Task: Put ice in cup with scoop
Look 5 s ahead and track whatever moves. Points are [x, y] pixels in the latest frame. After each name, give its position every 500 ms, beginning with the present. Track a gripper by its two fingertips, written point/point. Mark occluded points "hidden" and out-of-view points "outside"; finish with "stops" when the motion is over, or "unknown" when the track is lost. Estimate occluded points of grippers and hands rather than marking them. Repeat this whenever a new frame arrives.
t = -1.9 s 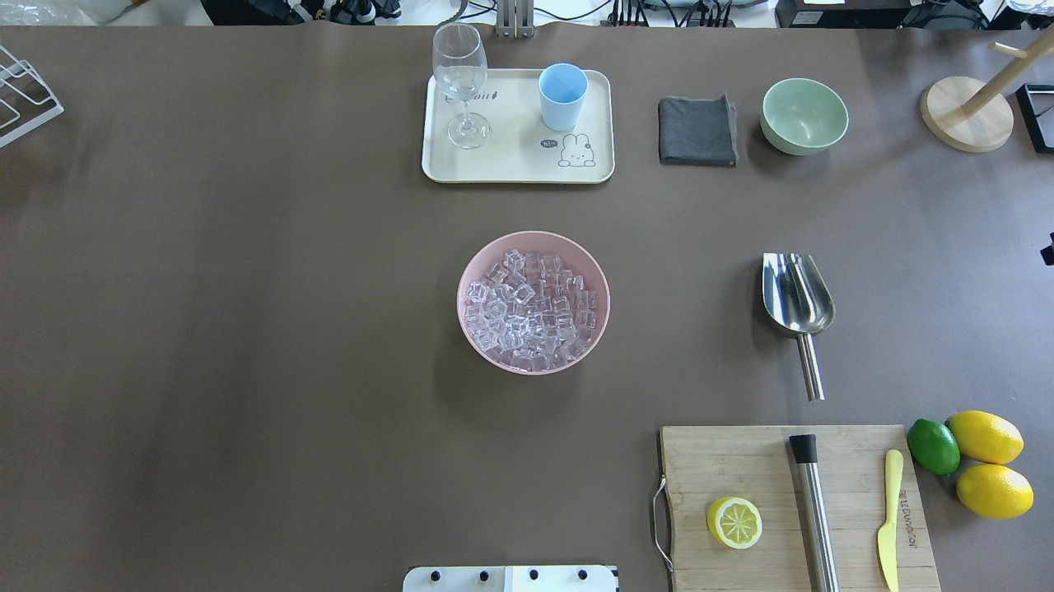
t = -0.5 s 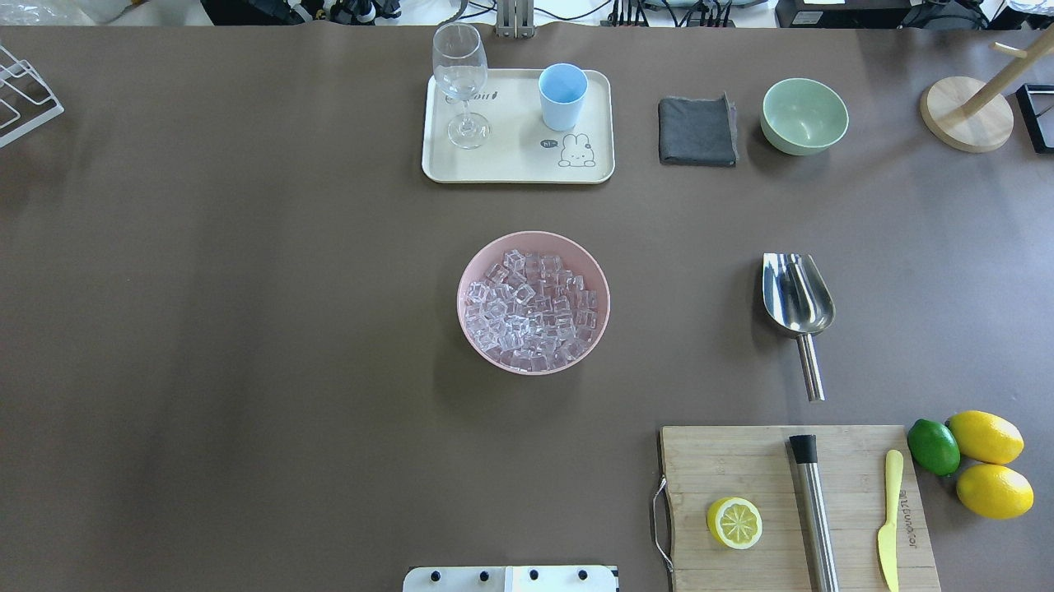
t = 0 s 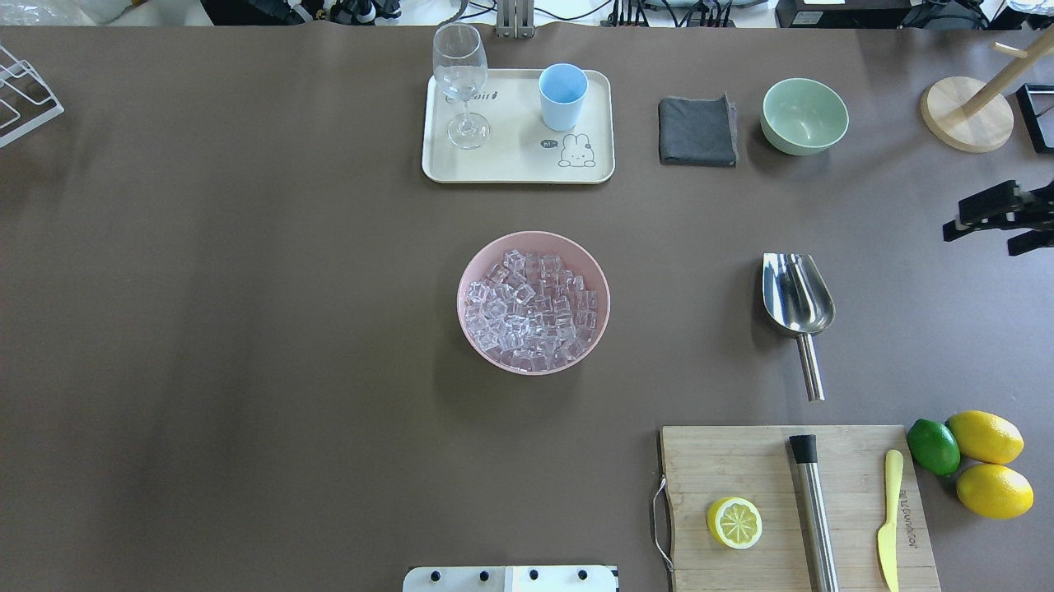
metal scoop: [799, 306] [799, 306] [799, 306] [799, 306] [800, 306] [801, 306] [800, 305] [782, 298] [755, 287] [747, 289] [734, 287]
robot's left gripper: outside outside outside outside [45, 232]/[95, 245] [177, 252]/[228, 260] [253, 289]/[302, 287] [309, 288]/[356, 279] [359, 283]/[408, 271] [401, 291]/[450, 274] [432, 302]/[470, 289]
robot's right gripper: [950, 236]/[1010, 249] [818, 293]/[879, 308] [792, 341]/[855, 353] [788, 359]/[851, 365] [775, 366]/[836, 369] [779, 368]/[823, 370] [790, 371]/[804, 372] [784, 372]/[799, 372] [787, 355]/[799, 347] [814, 339]/[820, 325] [819, 316]/[820, 299]

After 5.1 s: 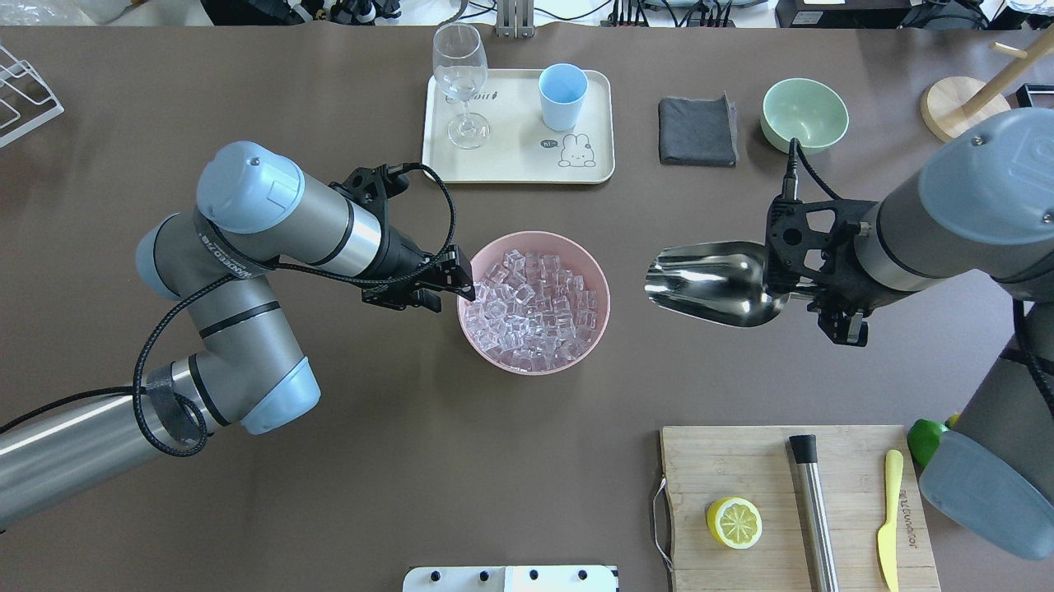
metal scoop: [731, 286] [704, 269] [675, 249] [671, 258] [660, 264] [651, 268] [644, 271] [637, 275] [629, 278] [617, 282] [605, 281]
robot's left gripper: [439, 304]/[471, 293] [451, 316]/[477, 308] [462, 315]/[468, 314] stops
robot's right gripper: [815, 310]/[816, 293] [784, 286]/[783, 269] [755, 261]/[754, 245] [757, 267]/[756, 250] [745, 265]/[743, 250] [722, 276]/[721, 261] [711, 269]/[709, 255] [716, 276]/[714, 262] [710, 286]/[707, 272] [695, 287]/[693, 273] [679, 284]/[677, 270]

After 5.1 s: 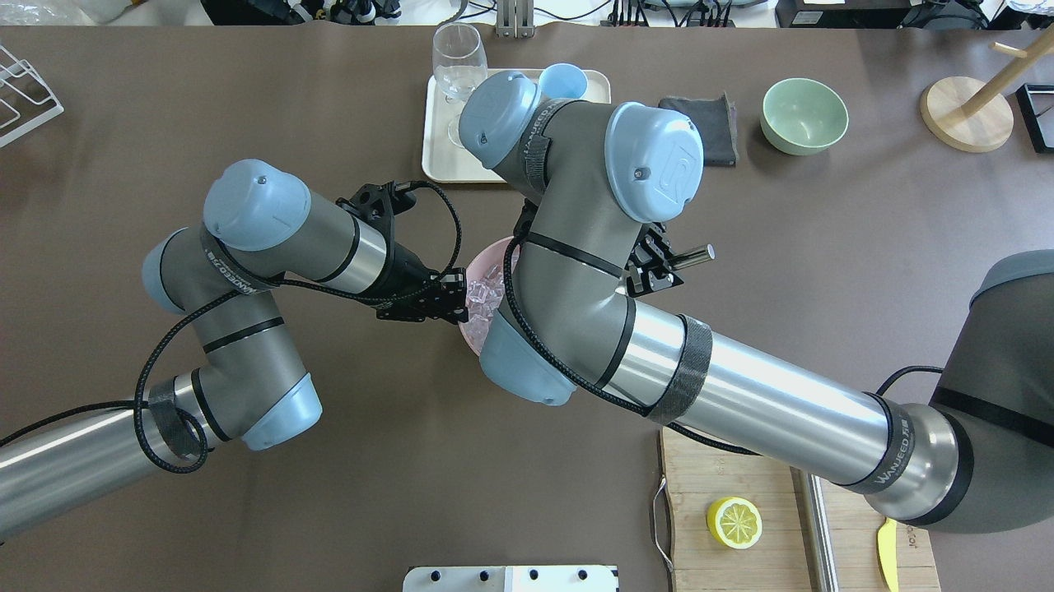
metal scoop: [603, 281] [590, 281] [582, 284] [576, 291] [568, 296] [569, 298] [570, 300] [568, 304] [565, 304] [558, 305] [552, 302]
clear ice cube: hidden hidden hidden hidden hidden hidden hidden [517, 263] [517, 257] [529, 231] [572, 200]
robot's right gripper: [676, 283]/[674, 269] [663, 282]/[663, 268] [652, 287]/[652, 273] [644, 298]/[645, 284] [635, 304]/[636, 290] [625, 304]/[626, 290] [643, 311]/[644, 297] [642, 320]/[643, 306] [628, 326]/[630, 312] [609, 327]/[612, 313] [606, 330]/[609, 316]

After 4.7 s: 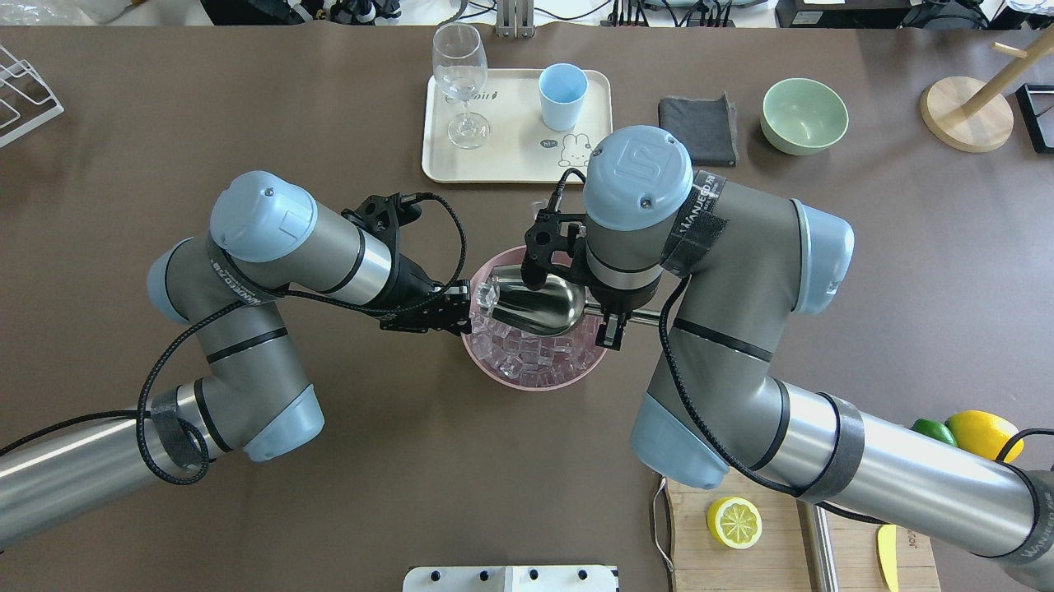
metal scoop: [553, 304] [551, 301] [548, 297] [544, 293] [547, 260] [550, 227] [573, 232] [600, 238] [642, 188] [633, 140] [633, 108]
clear ice cube: [540, 209] [591, 194] [636, 181] [636, 181] hidden hidden hidden [636, 181] hidden hidden [636, 181]
robot's right gripper: [604, 327]/[608, 313] [608, 333]/[612, 319] [605, 332]/[610, 318] [603, 323]/[609, 309] [599, 288]/[606, 275] [623, 285]/[631, 272] [658, 297]/[666, 285] [686, 267]/[697, 258] [670, 214]/[681, 206] [666, 175]/[678, 168] [661, 152]/[673, 146]

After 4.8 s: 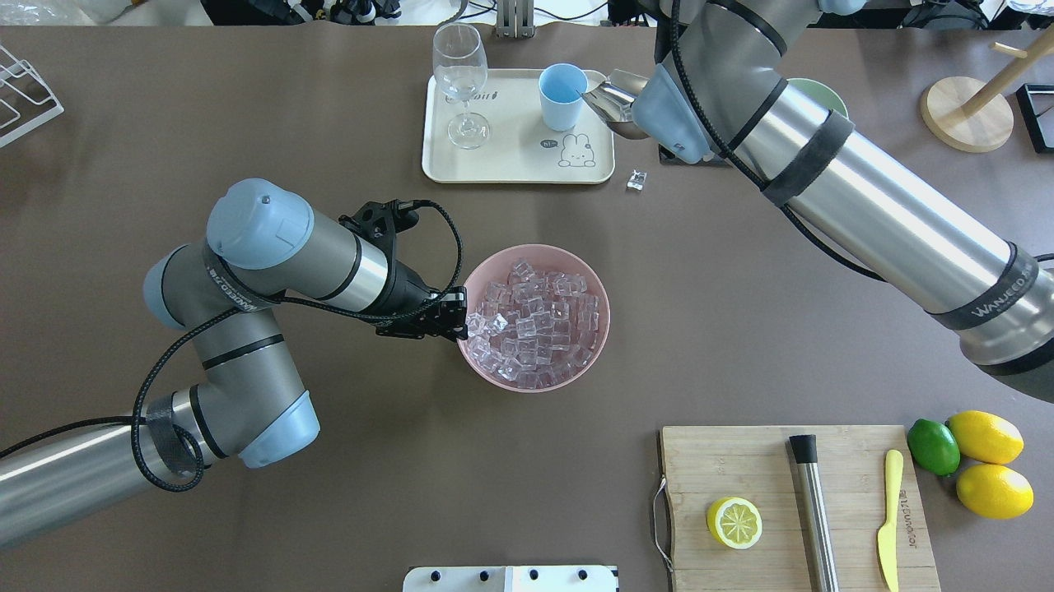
metal scoop: [636, 109] [628, 107] [620, 106] [614, 105] [629, 96] [645, 87] [700, 118] [775, 173] [795, 277] [802, 290] [804, 294]
robot's right gripper: [668, 157]/[680, 151] [648, 144]/[661, 139] [639, 140]/[651, 135] [632, 141]/[645, 136] [634, 138]/[647, 133] [677, 121]/[690, 116] [774, 201]/[790, 197] [813, 274]/[829, 272] [796, 340]/[811, 340] [808, 353]/[823, 352] [793, 352]/[823, 350]

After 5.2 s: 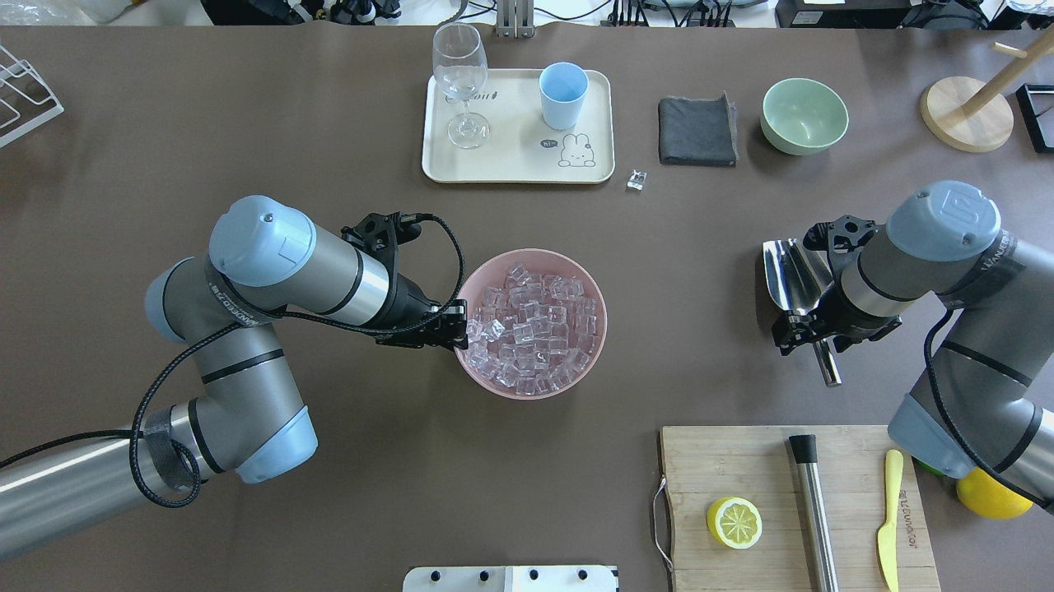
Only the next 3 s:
robot's left gripper: [457, 345]/[464, 343] [455, 345]/[466, 342] [410, 348]/[456, 337] [307, 333]/[366, 317] [123, 296]/[181, 289] outside outside
robot's right gripper: [785, 351]/[828, 348] [780, 345]/[843, 342] [878, 275]/[947, 269] outside outside outside outside

